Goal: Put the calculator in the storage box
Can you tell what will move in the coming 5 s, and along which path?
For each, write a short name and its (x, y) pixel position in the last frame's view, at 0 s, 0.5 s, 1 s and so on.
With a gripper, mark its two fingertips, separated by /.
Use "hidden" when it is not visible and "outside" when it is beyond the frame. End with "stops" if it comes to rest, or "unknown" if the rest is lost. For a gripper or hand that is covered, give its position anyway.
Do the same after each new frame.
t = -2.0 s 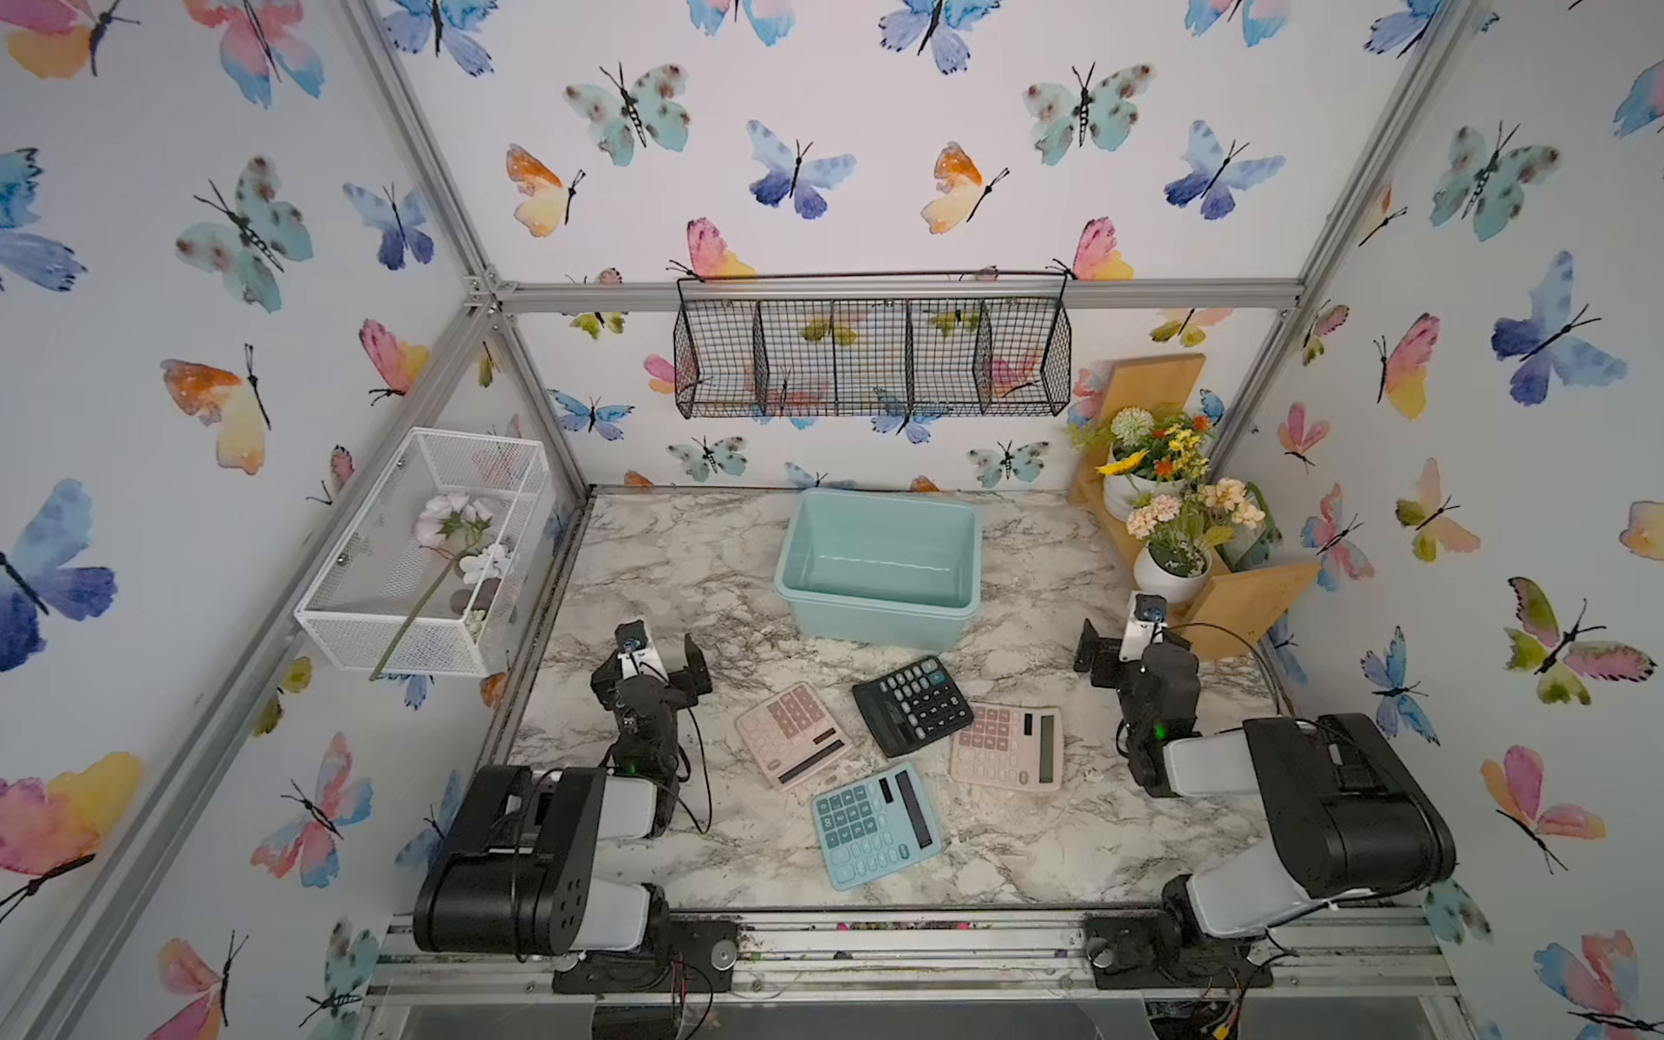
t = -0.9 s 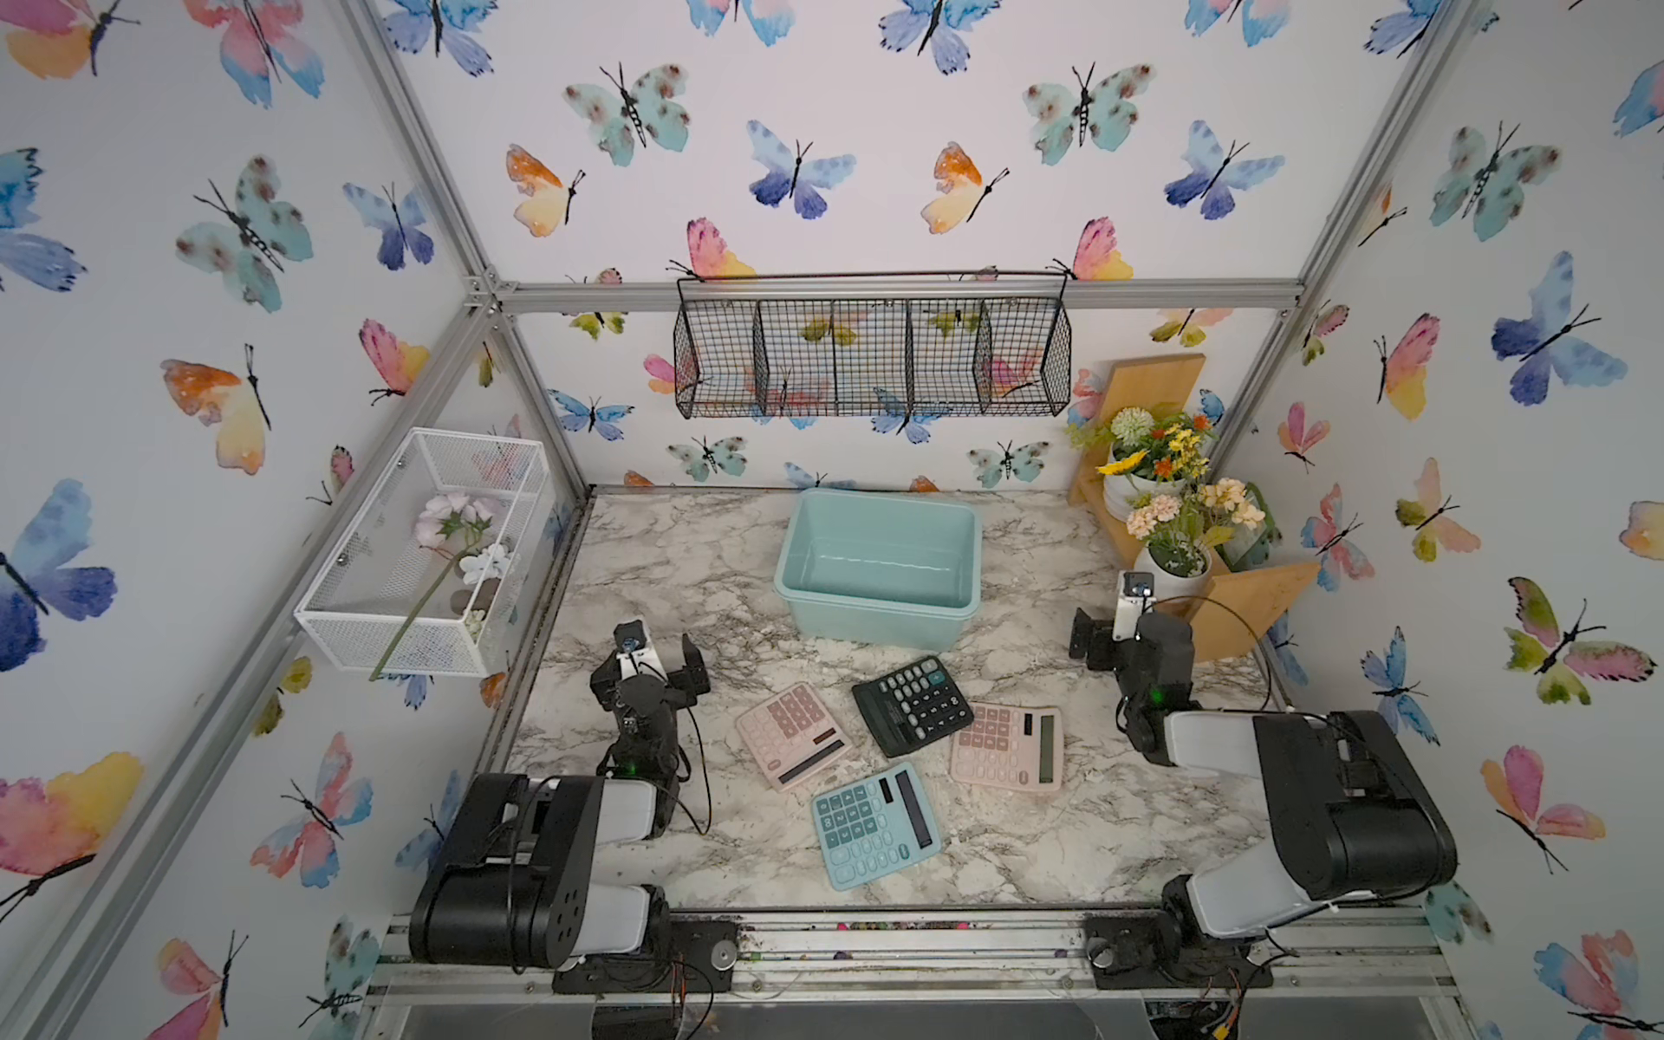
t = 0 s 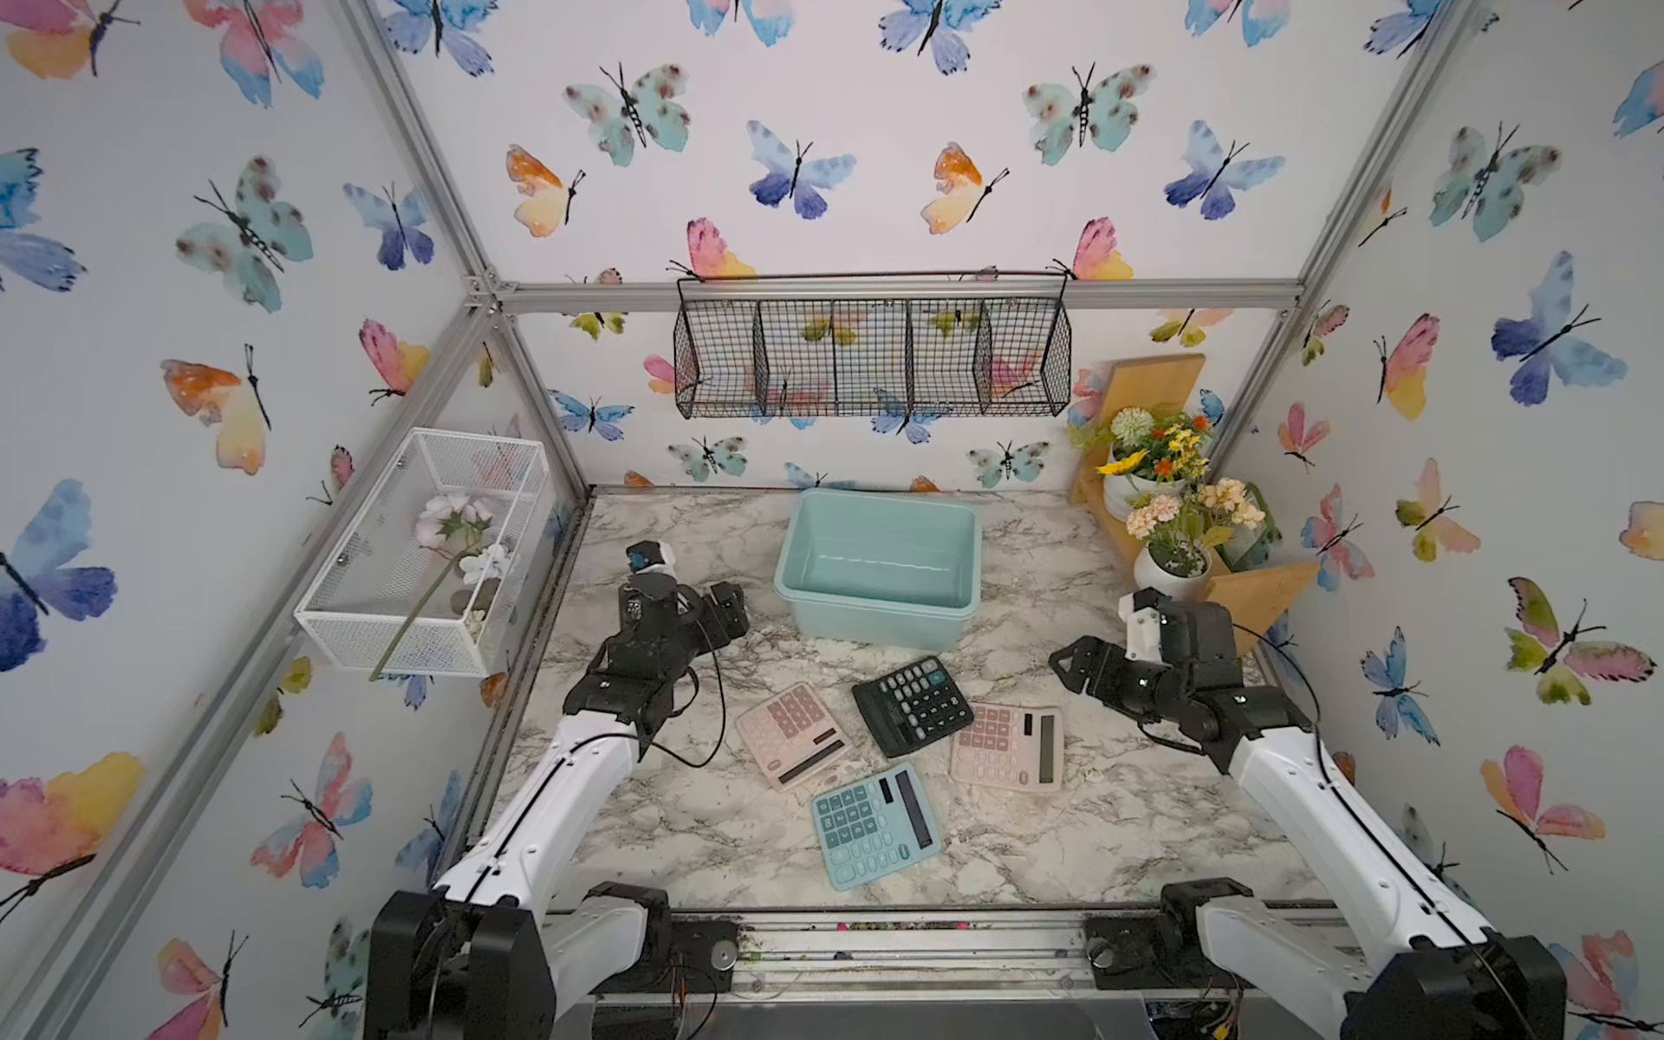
pink calculator: (1006, 746) (1006, 746) (995, 746) (1007, 681) (1030, 577) (902, 533) (892, 562) (896, 571) (901, 580) stops
robot's left gripper: (685, 610)/(740, 590) (710, 621)/(756, 604) (714, 622)/(754, 608) (714, 622)/(754, 608) (714, 623)/(754, 608) (712, 626)/(752, 611) (711, 627)/(751, 612) (707, 623)/(751, 606) (706, 626)/(751, 608) (738, 657)/(784, 644) (799, 712)/(846, 710)
robot's right gripper: (1051, 659)/(1093, 681) (1036, 726)/(1058, 742) (1040, 740)/(1048, 745) (1079, 670)/(1084, 672) (1082, 569)/(1086, 571) (944, 514)/(948, 516) (922, 541)/(926, 543) (922, 555)/(940, 561) (907, 531)/(938, 537) (938, 599)/(976, 591) (959, 630)/(997, 620)

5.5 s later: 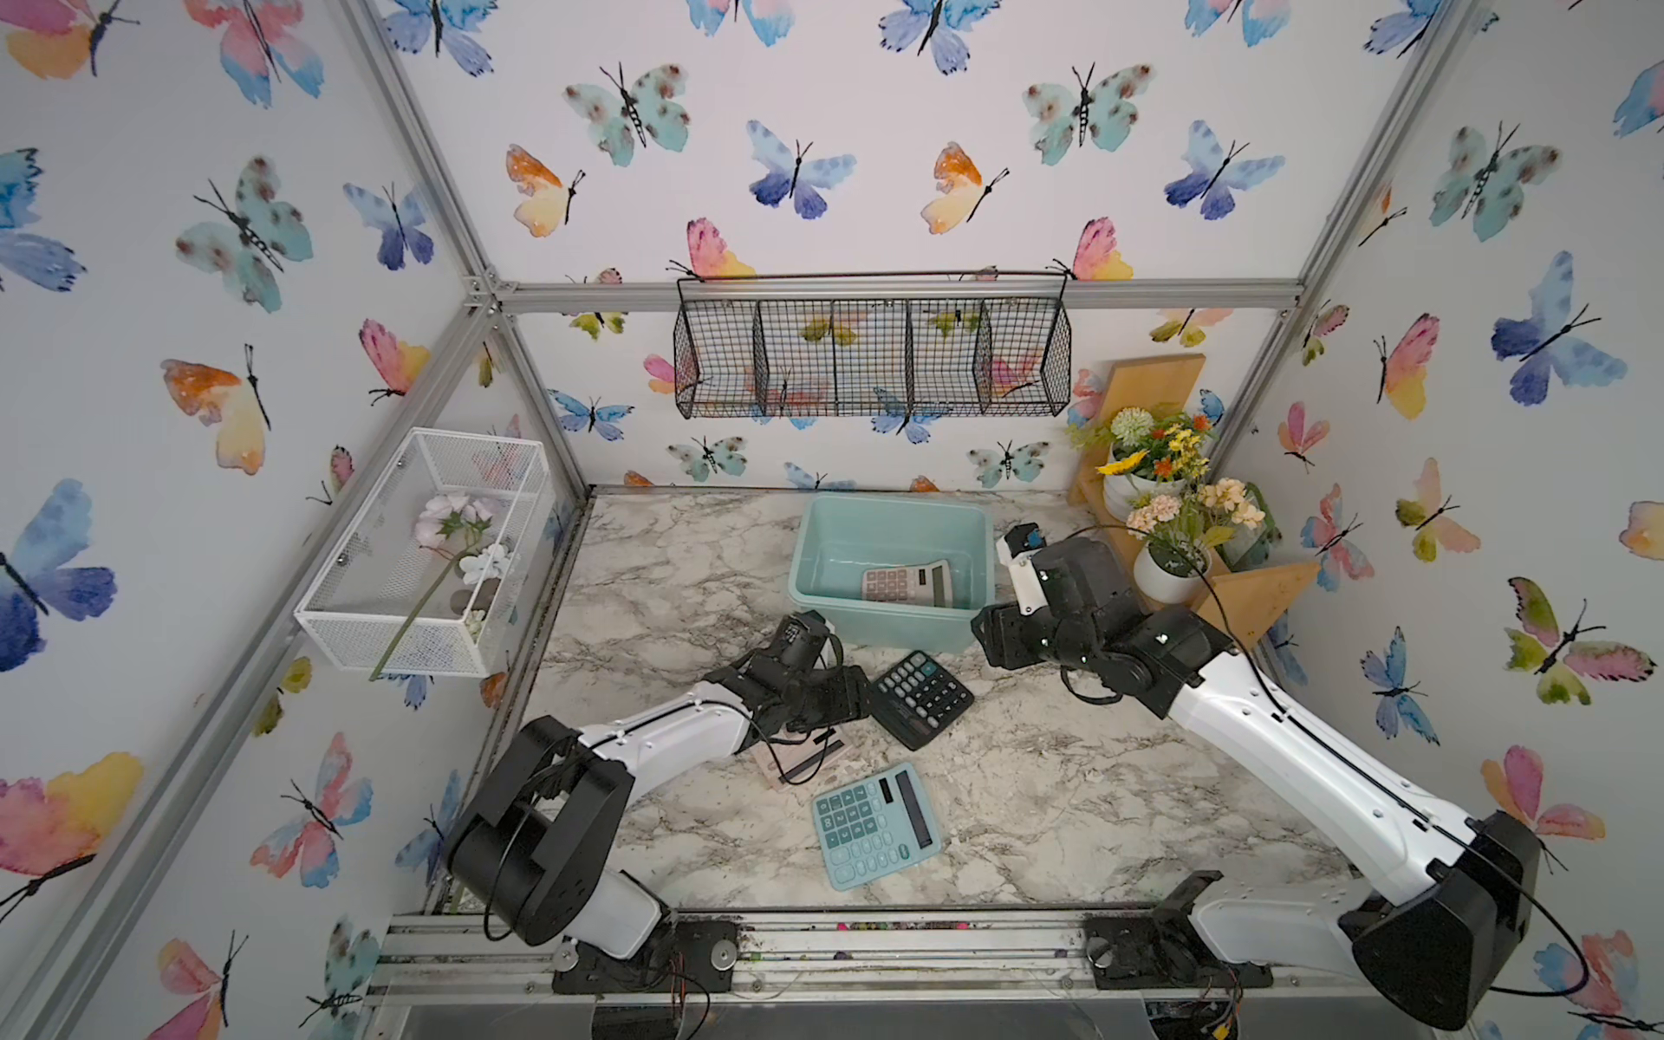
black calculator: (915, 699) (915, 699) (915, 699) (915, 699) (916, 699) (918, 699) (933, 697) (900, 707) (891, 603) (875, 522) (889, 552)
robot's left gripper: (842, 707)/(879, 697) (828, 721)/(871, 713) (808, 742)/(855, 744) (806, 750)/(854, 764) (868, 719)/(908, 716) (871, 734)/(906, 723) (899, 720)/(909, 716) (872, 724)/(880, 723) (849, 604)/(857, 603) (851, 532)/(858, 532) (865, 561)/(871, 561)

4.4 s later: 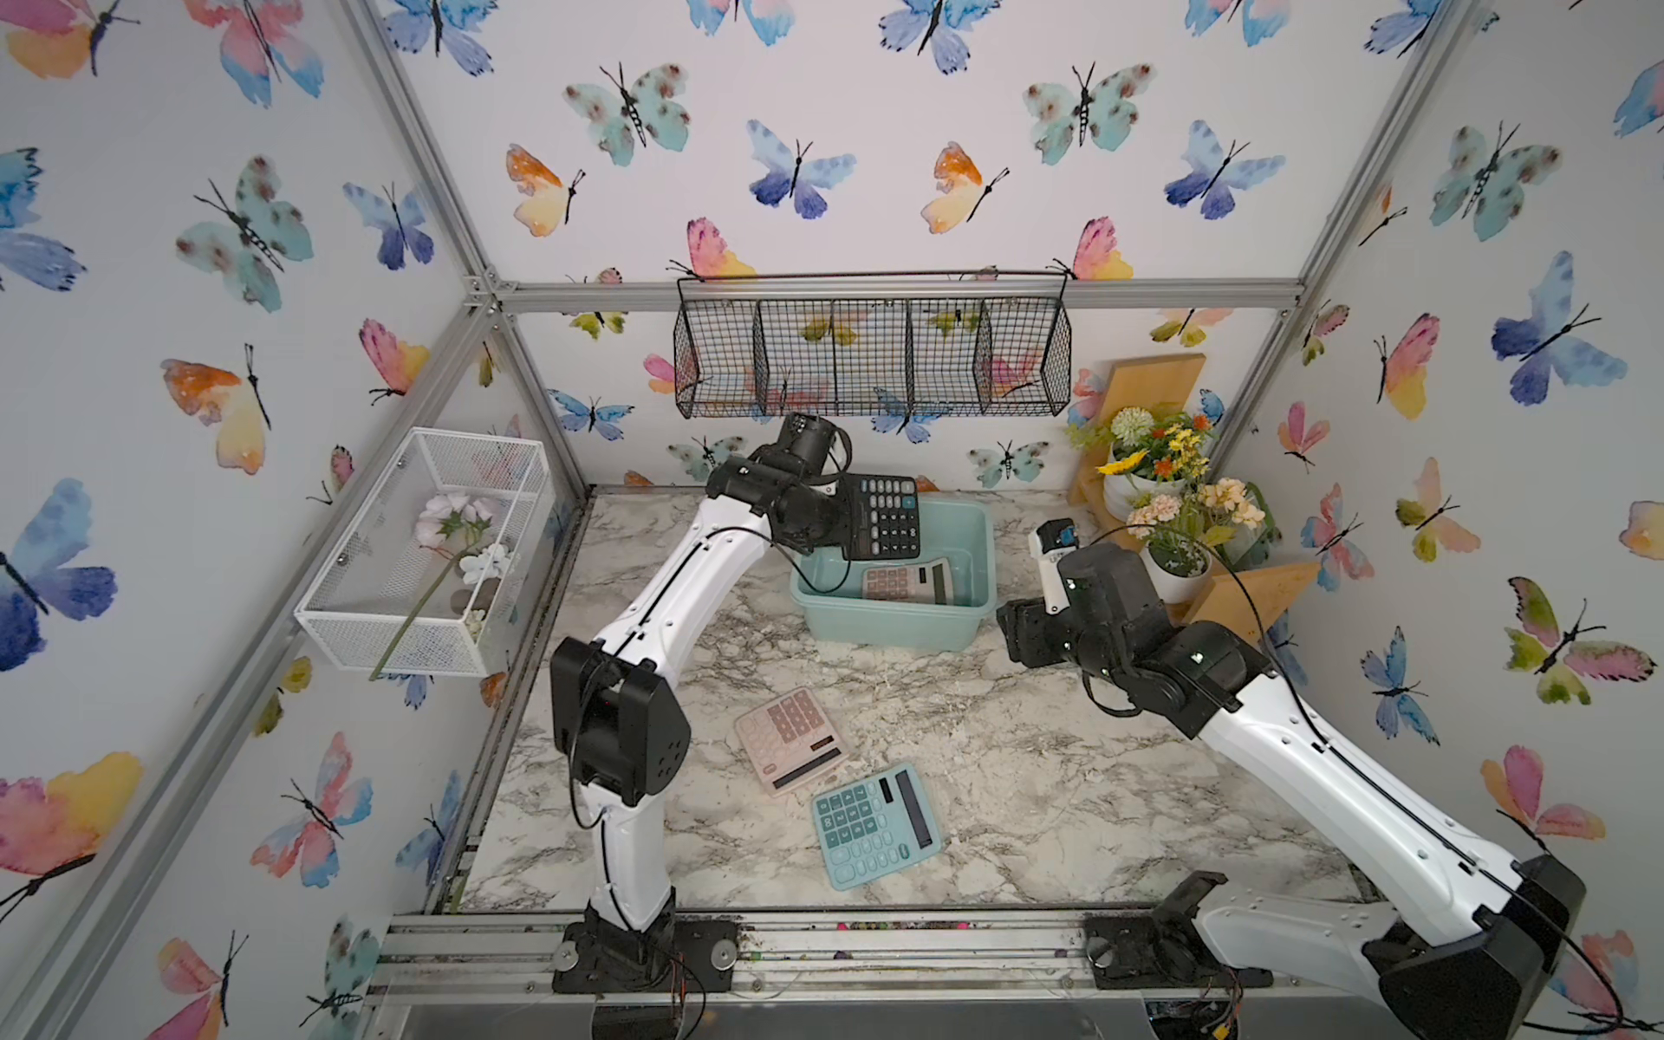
black calculator: (871, 517) (890, 548) (883, 571) stops
blue calculator: (876, 824) (876, 824) (876, 824) (876, 824) (876, 824) (876, 824) (876, 824) (872, 826) (871, 831) (883, 711) (887, 555)
robot's left gripper: (845, 527)/(853, 526) (866, 552)/(872, 552) (853, 573)/(859, 571) (826, 596)/(860, 591) (814, 512)/(872, 507) (722, 562)/(786, 550) (702, 611)/(754, 597) (702, 628)/(747, 614) (701, 628)/(745, 614) (693, 623)/(736, 609) (684, 620)/(728, 605)
robot's right gripper: (999, 614)/(1045, 606) (996, 617)/(1041, 609) (993, 617)/(1038, 608) (989, 620)/(1034, 611) (965, 644)/(1005, 634) (920, 760)/(954, 747) (899, 793)/(927, 784) (906, 799)/(919, 796) (909, 801)/(911, 801) (927, 708)/(932, 706) (926, 534)/(930, 534)

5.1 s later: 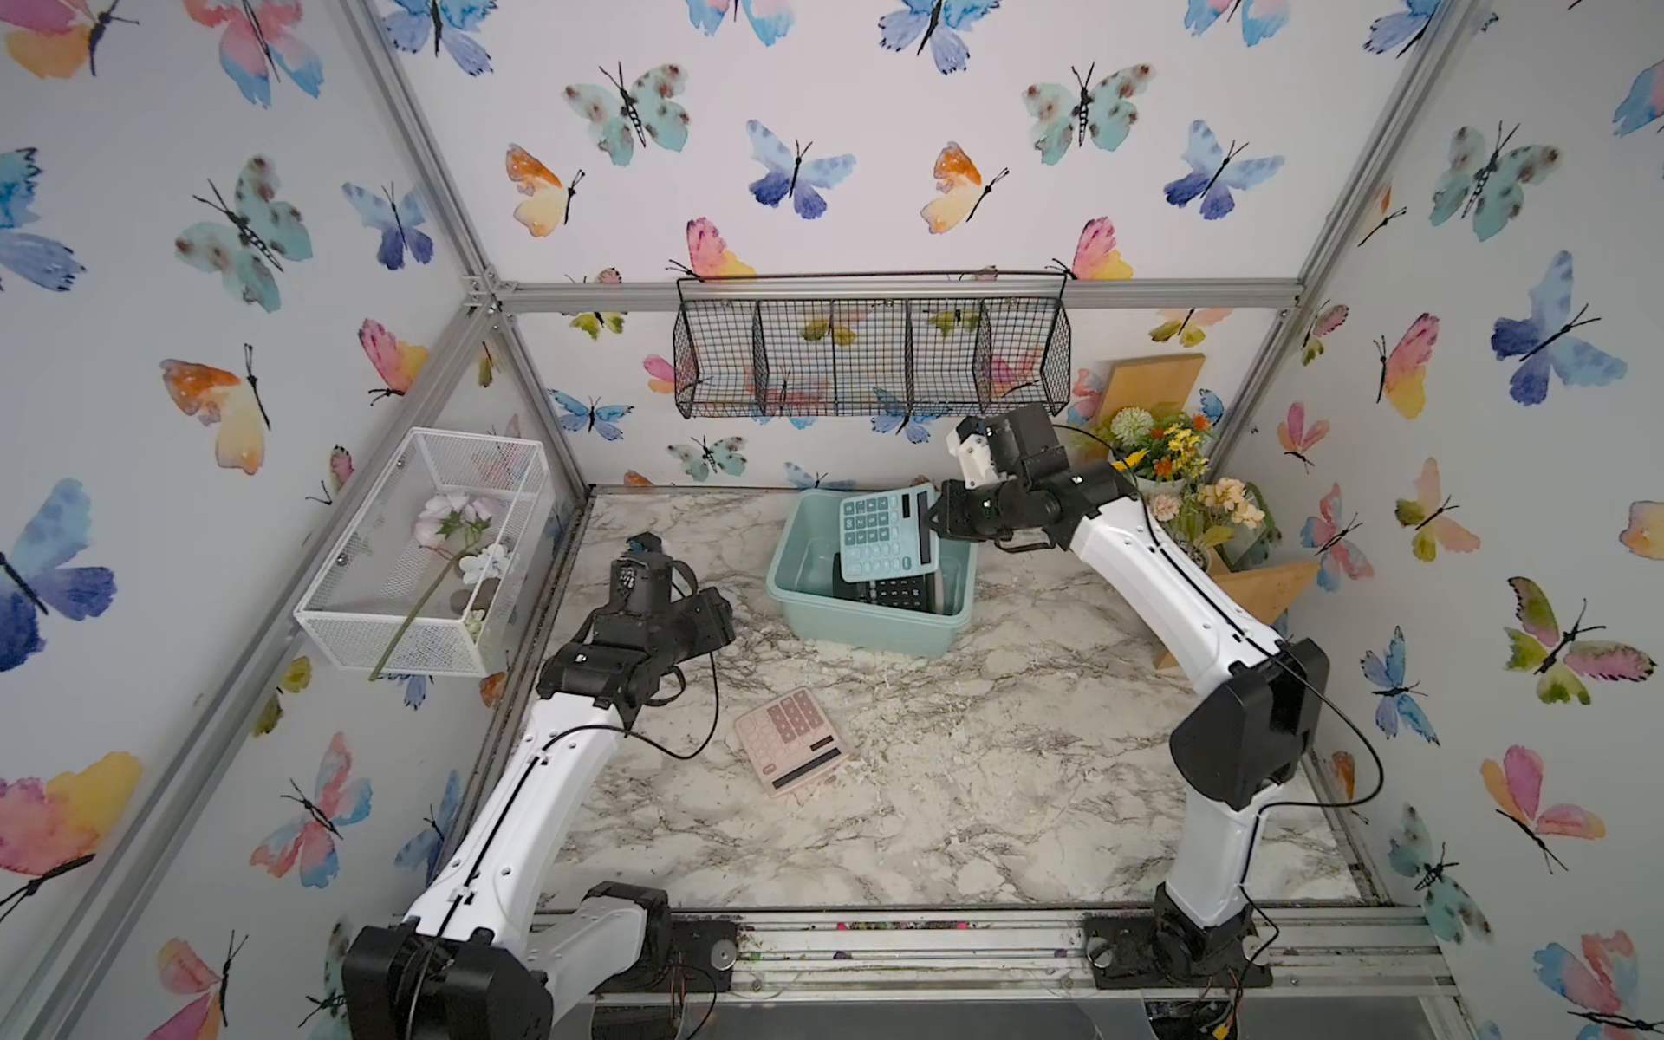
blue calculator: (887, 533) (857, 548) (841, 565) (840, 571) (840, 572) (840, 572) (840, 572) (840, 572) (840, 572) hidden (840, 572)
pink calculator: (790, 741) (790, 741) (790, 741) (790, 741) (790, 741) (790, 741) (790, 741) (788, 733) (822, 718) hidden (903, 540)
robot's right gripper: (922, 521)/(927, 522) (888, 542)/(892, 543) (872, 555)/(879, 558) (862, 527)/(889, 532) (853, 730)/(871, 700) (820, 785)/(822, 743) (813, 791)/(809, 753) (794, 757)/(793, 748) (832, 729)/(831, 721) (809, 541)/(816, 535) (871, 521)/(879, 520)

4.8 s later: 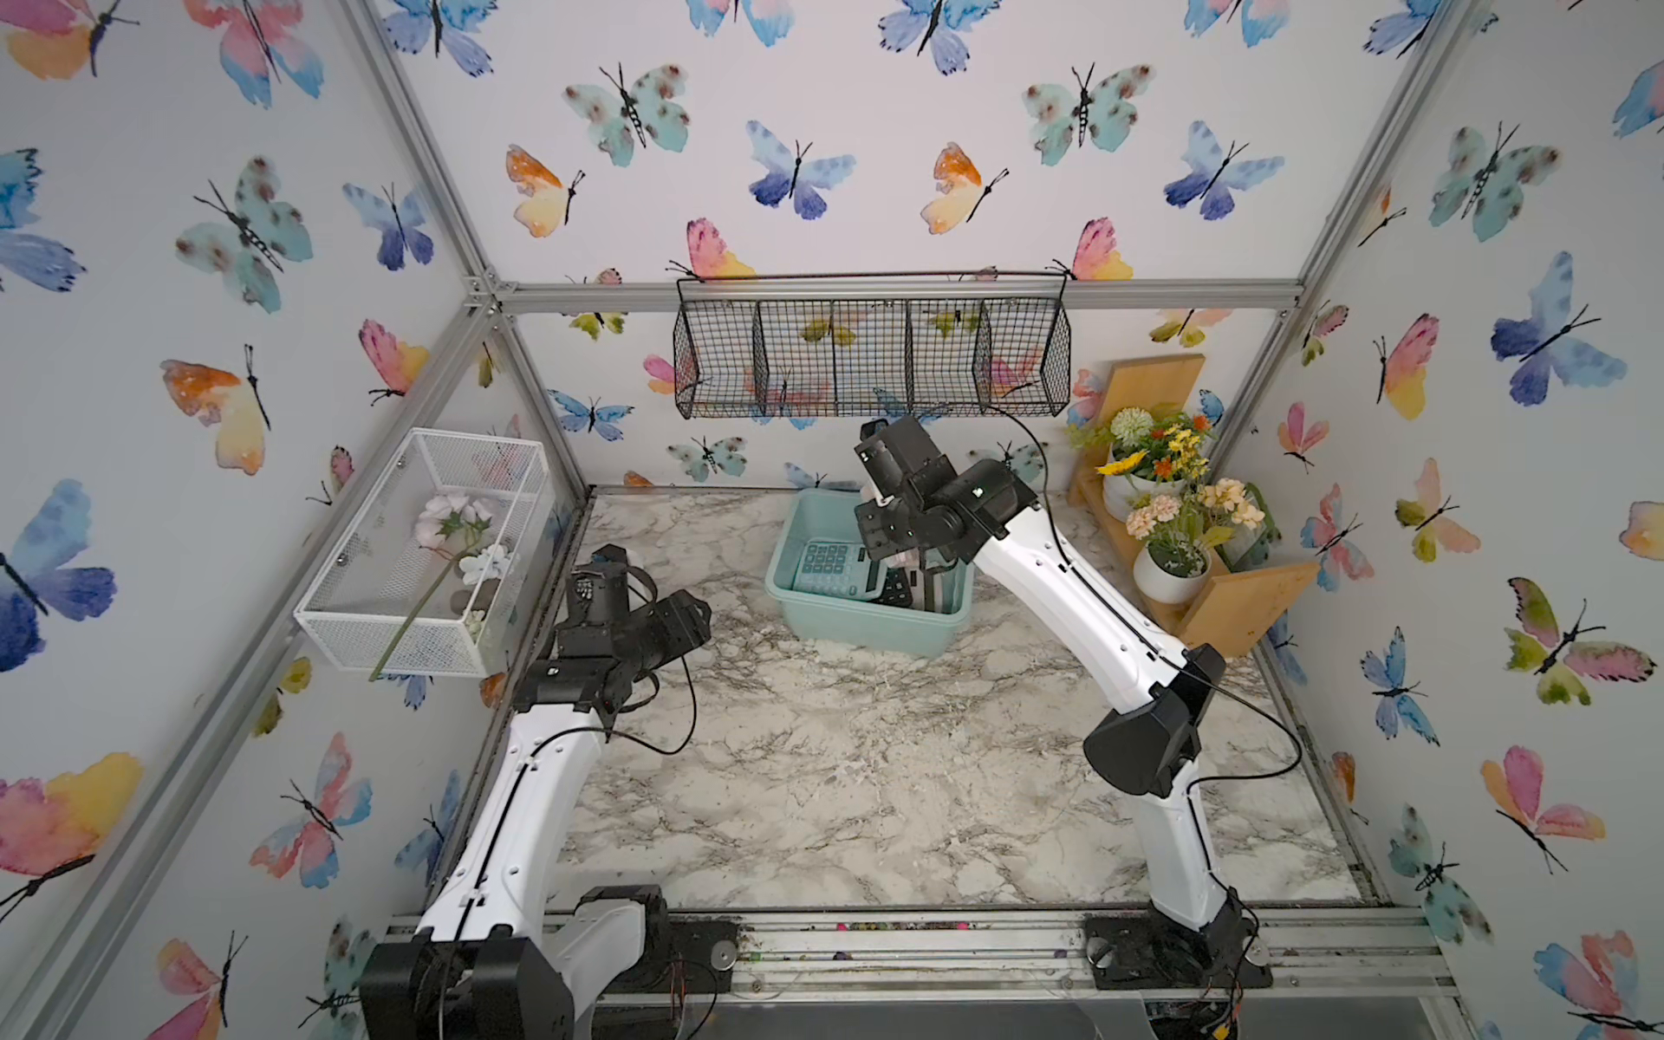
pink calculator: (905, 533) (900, 551) (901, 561) (902, 570) stops
robot's left gripper: (668, 628)/(707, 607) (670, 628)/(708, 608) (673, 636)/(711, 615) (673, 637)/(712, 616) (673, 638)/(712, 617) (672, 638)/(713, 616) (662, 632)/(706, 608) (609, 656)/(668, 617) (595, 693)/(653, 652) (582, 686)/(646, 652) (614, 648)/(681, 628)
robot's right gripper: (875, 525)/(883, 522) (875, 540)/(882, 539) (888, 549)/(895, 548) (884, 551)/(892, 551) (862, 560)/(892, 559) (876, 525)/(925, 522) (961, 575)/(1032, 553) (1044, 635)/(1115, 624) (1057, 639)/(1127, 633) (1081, 619)/(1151, 619) (1084, 629)/(1149, 629)

